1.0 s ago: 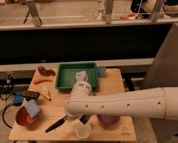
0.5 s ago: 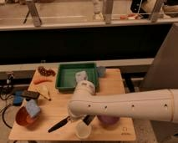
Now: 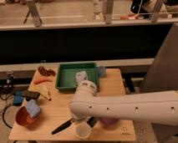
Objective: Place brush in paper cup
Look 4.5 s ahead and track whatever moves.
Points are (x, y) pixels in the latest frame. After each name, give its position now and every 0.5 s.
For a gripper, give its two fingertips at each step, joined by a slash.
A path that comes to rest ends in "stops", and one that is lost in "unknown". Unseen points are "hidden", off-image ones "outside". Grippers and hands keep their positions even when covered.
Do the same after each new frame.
black-handled brush: (76, 124) (80, 129) (82, 131) (83, 131) (83, 130) (83, 130) (82, 131) (83, 131) (85, 134) (89, 136)
robot's right gripper: (75, 119)/(74, 118) (79, 124)/(78, 123) (81, 126)/(81, 125) (82, 127)/(81, 125) (82, 126)/(82, 125) (82, 126)/(81, 125) (82, 133)/(79, 120) (84, 139)/(78, 115) stops

